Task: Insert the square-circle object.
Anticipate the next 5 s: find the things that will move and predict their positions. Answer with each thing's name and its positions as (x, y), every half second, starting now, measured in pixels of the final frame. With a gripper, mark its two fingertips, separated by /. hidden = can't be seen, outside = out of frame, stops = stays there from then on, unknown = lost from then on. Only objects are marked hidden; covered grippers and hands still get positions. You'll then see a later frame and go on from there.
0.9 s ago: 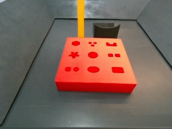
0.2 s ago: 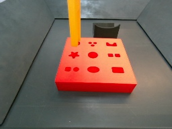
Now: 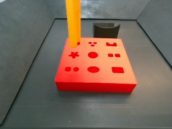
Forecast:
orange two-pronged square-circle peg: (73, 8) (75, 8) (78, 10) (79, 13) (79, 15) (79, 19) (78, 27) (74, 33) (70, 38) (70, 41) (70, 43)
gripper: outside outside outside (79, 1)/outside (79, 0)/outside (76, 2)/outside (76, 12)/(79, 7) (73, 22)/(76, 16) (68, 29)/(71, 22) (69, 32)/(71, 25) (69, 35)/(71, 27)

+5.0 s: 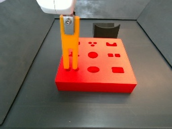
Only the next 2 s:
orange two-pronged square-circle peg: (70, 43) (71, 46) (72, 52) (72, 57) (71, 59)
gripper: (69, 35)/(71, 27) (71, 39)/(73, 31) (71, 46)/(73, 38) (71, 50)/(73, 43) (69, 53)/(72, 46)

